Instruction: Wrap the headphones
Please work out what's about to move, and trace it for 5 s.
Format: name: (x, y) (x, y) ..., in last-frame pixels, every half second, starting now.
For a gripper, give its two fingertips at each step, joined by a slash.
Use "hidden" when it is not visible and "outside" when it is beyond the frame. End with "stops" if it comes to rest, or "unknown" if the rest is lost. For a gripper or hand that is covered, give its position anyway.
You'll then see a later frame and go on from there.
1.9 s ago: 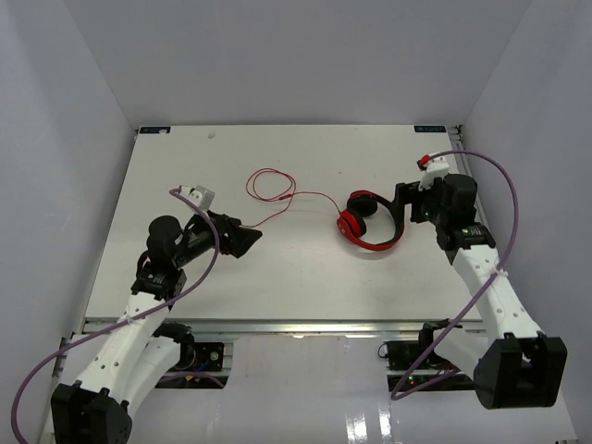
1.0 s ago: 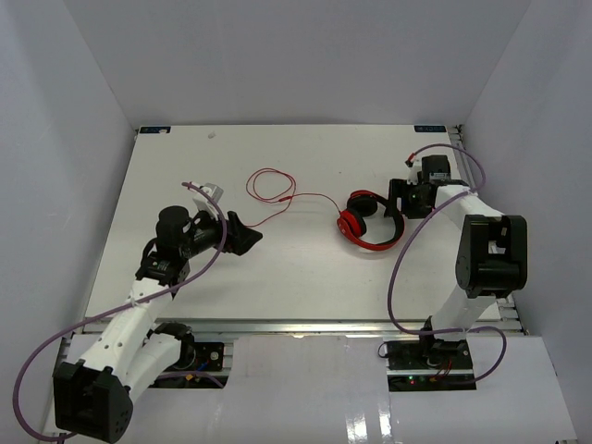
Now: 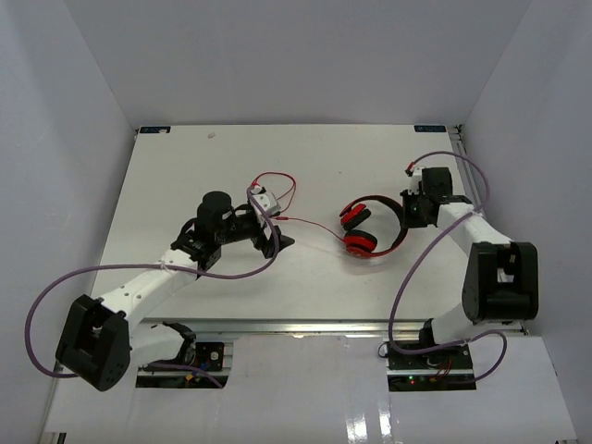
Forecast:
red and black headphones: (373, 226) (376, 200) (378, 177) (394, 144) (412, 122) (394, 123) (367, 192) (337, 241) (338, 225) (345, 196) (342, 178)
thin red headphone cable: (285, 203) (293, 214) (297, 214) (309, 208) (315, 203) (313, 216) (298, 208) stops
robot's left gripper: (280, 213)/(294, 239) (302, 211)/(309, 243) (308, 223)/(314, 253) (310, 218)/(318, 237) (314, 212)/(318, 220) (314, 212)/(314, 212) (276, 184)/(276, 184) (289, 161)/(289, 161) (298, 166)/(298, 166) (305, 165)/(305, 165) (306, 175)/(306, 175)
robot's right gripper: (401, 223)/(403, 223) (407, 186)/(409, 185) (410, 158)/(413, 157) (417, 134)/(419, 134) (435, 111)/(437, 110) (424, 109)/(426, 108) (394, 154)/(397, 151) (356, 207)/(358, 204) (341, 211)/(342, 208) (368, 181)/(371, 179) (371, 159)/(374, 158)

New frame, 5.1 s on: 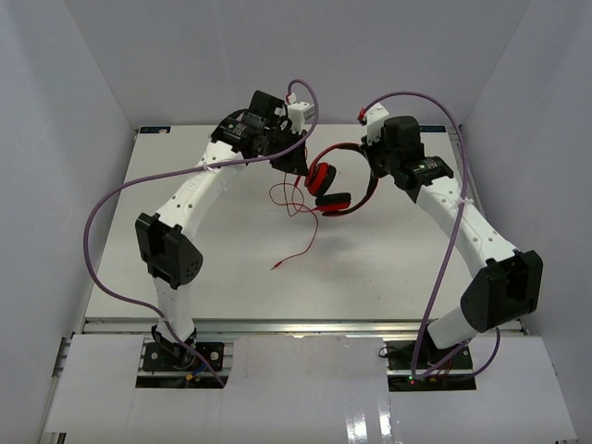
red and black headphones: (339, 179) (321, 185) (316, 171) (307, 158) (301, 143) (307, 123) (314, 116) (317, 114) (330, 103) (339, 99) (344, 98)
thin red headphone cable: (296, 205) (296, 205) (296, 202) (296, 197) (295, 188) (297, 182) (311, 186) (321, 190) (326, 185) (331, 183) (333, 185)
robot's left gripper: (308, 173)/(308, 173) (323, 167)/(324, 167) (317, 171)/(319, 172) (328, 163)/(331, 163) (339, 161)/(343, 161) (318, 181)/(340, 183) (322, 206)/(346, 215) (298, 203)/(323, 214) (307, 208)/(329, 229) (327, 214)/(341, 237) (319, 219)/(325, 227)
robot's right gripper: (369, 161)/(372, 159) (347, 170)/(350, 168) (351, 155)/(353, 155) (340, 149)/(342, 148) (326, 148)/(328, 148) (336, 133)/(339, 134) (341, 126)/(343, 127) (338, 129)/(340, 130) (351, 119)/(353, 120) (359, 115)/(361, 117) (364, 112)/(365, 113)

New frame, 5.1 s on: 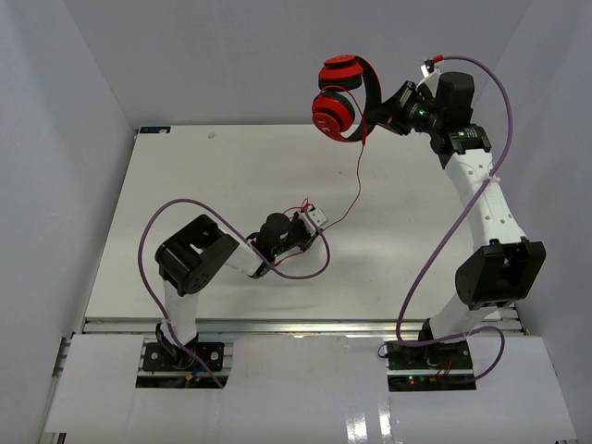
red and black headphones: (345, 98) (349, 100) (349, 103) (348, 131) (350, 178) (352, 202) (345, 195) (343, 162) (350, 137) (356, 117) (354, 113)
thin red headphone cable: (333, 185) (334, 186) (334, 186) (320, 194) (313, 199) (312, 197) (312, 193) (314, 189) (326, 179) (339, 175) (354, 179)
robot's left gripper: (319, 223)/(324, 230) (318, 222)/(329, 242) (333, 220)/(333, 220) (302, 196)/(302, 196) (295, 179)/(295, 179) (304, 138)/(304, 138) (311, 163)/(311, 163) (335, 159)/(335, 159) (352, 170)/(359, 170) (342, 191)/(354, 199) (331, 190)/(347, 207)
robot's right gripper: (365, 114)/(366, 115) (367, 116)/(369, 118) (367, 119)/(369, 120) (366, 135)/(368, 135) (374, 162)/(376, 161) (368, 190)/(370, 188) (372, 178)/(375, 177) (374, 151)/(377, 150) (381, 134)/(384, 134) (388, 118)/(391, 118) (384, 117)/(386, 117)

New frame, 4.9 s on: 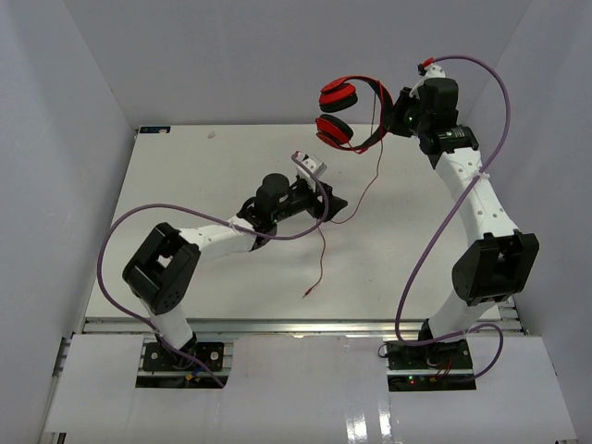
red and black headphones: (353, 114) (356, 109) (358, 106) (362, 108) (363, 117) (347, 148) (346, 185) (340, 204) (329, 209) (314, 210) (303, 208)
thin red headphone cable: (353, 179) (357, 181) (359, 183) (360, 183) (356, 183) (337, 184) (317, 168) (311, 142) (295, 138) (297, 140) (293, 139)
robot's left gripper: (333, 189)/(347, 203) (342, 198)/(351, 226) (341, 217)/(345, 231) (333, 231)/(333, 231) (333, 202)/(333, 202) (314, 194)/(314, 194) (268, 86)/(268, 86) (282, 64)/(282, 64) (285, 47)/(285, 47) (297, 59)/(297, 59) (295, 46)/(295, 46)
robot's right gripper: (383, 118)/(385, 119) (387, 109)/(390, 110) (388, 110)/(390, 111) (393, 108)/(396, 108) (395, 116)/(398, 116) (381, 139)/(384, 138) (373, 179)/(375, 178) (367, 189)/(369, 188) (350, 195)/(352, 194) (327, 200)/(328, 199) (330, 198)/(332, 198)

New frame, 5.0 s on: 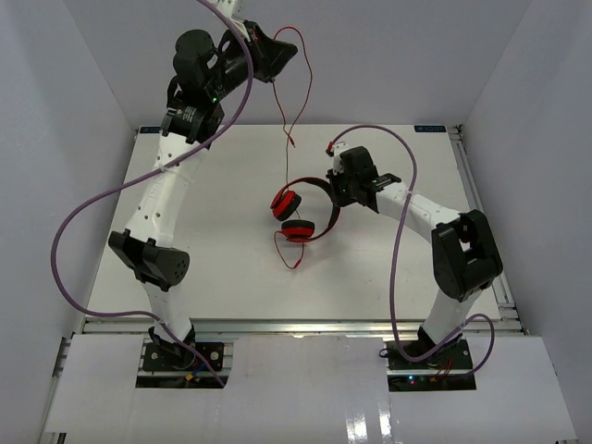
red and black headphones: (304, 210) (290, 188) (277, 152) (298, 123) (299, 114) (327, 90) (331, 104) (335, 114) (335, 125) stops
thin red headphone cable: (293, 140) (287, 126) (280, 109) (291, 121) (302, 156) (305, 162) (305, 151) (302, 150) (298, 153) (295, 159) (293, 164)
robot's left gripper: (295, 46)/(295, 46) (302, 37)/(302, 37) (310, 38)/(310, 38) (310, 72)/(310, 72) (313, 178)/(313, 178) (282, 204)/(282, 204) (259, 173)/(259, 173) (250, 145)/(250, 145) (258, 141)/(258, 141) (255, 148)/(255, 148) (255, 158)/(255, 158)
robot's right gripper: (331, 199)/(333, 198) (319, 185)/(322, 185) (305, 157)/(308, 158) (323, 136)/(325, 138) (325, 129)/(327, 130) (348, 109)/(350, 111) (353, 118)/(354, 119) (357, 122)/(358, 123) (353, 128)/(354, 128) stops

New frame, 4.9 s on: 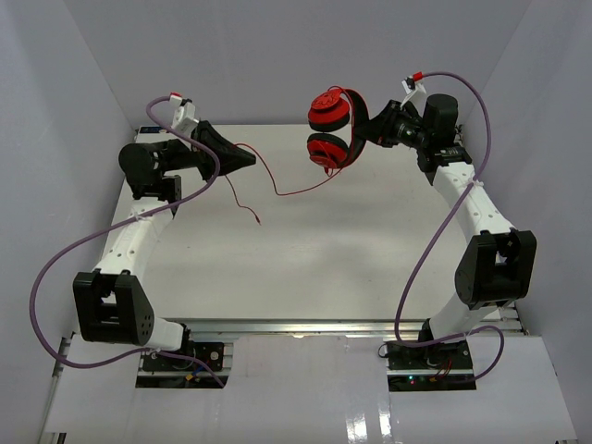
red and black headphones: (337, 128) (338, 130) (338, 130) (338, 132) (338, 135) (339, 138) (337, 152) (333, 164) (323, 178) (318, 186) (311, 189)
robot's left gripper: (255, 158)/(255, 158) (252, 149)/(252, 149) (262, 176)/(262, 176) (264, 166)/(264, 166) (266, 153)/(266, 153) (265, 155)/(265, 155) (268, 135)/(268, 135) (273, 132)/(273, 132) stops
robot's right gripper: (355, 129)/(356, 129) (355, 133)/(356, 133) (355, 133)/(357, 133) (355, 133)/(356, 134) (355, 135)/(356, 135) (357, 137)/(358, 137) (355, 148)/(356, 148) (350, 153)/(352, 153) (342, 160)/(343, 159) (339, 162)/(341, 161) (335, 165)/(338, 164)

